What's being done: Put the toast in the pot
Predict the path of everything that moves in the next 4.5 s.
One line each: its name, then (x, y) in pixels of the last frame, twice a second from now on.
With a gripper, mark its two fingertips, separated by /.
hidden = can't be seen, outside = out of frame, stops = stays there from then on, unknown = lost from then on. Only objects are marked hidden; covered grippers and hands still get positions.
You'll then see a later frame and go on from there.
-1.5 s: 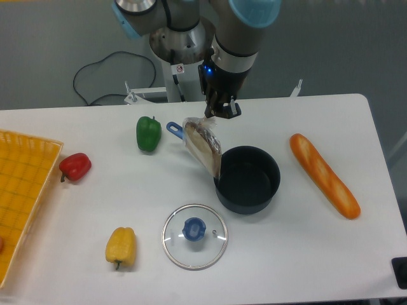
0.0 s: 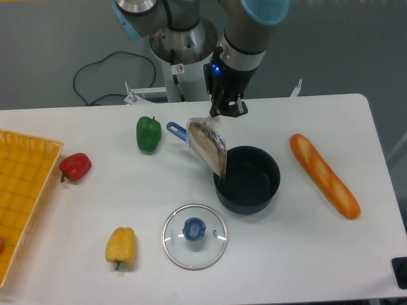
plastic-wrapped toast slice: (208, 146) (218, 150) (233, 153) (245, 158) (249, 166) (249, 171) (247, 174) (247, 176) (250, 176) (241, 181)
gripper: (215, 115)/(215, 115) (225, 116)/(225, 116) (242, 120)/(242, 120) (259, 125)/(259, 125) (265, 140)/(265, 140) (262, 143)/(262, 143) (258, 145)/(258, 145) (258, 150)/(258, 150) (265, 150)/(264, 150) (282, 163)/(261, 133)

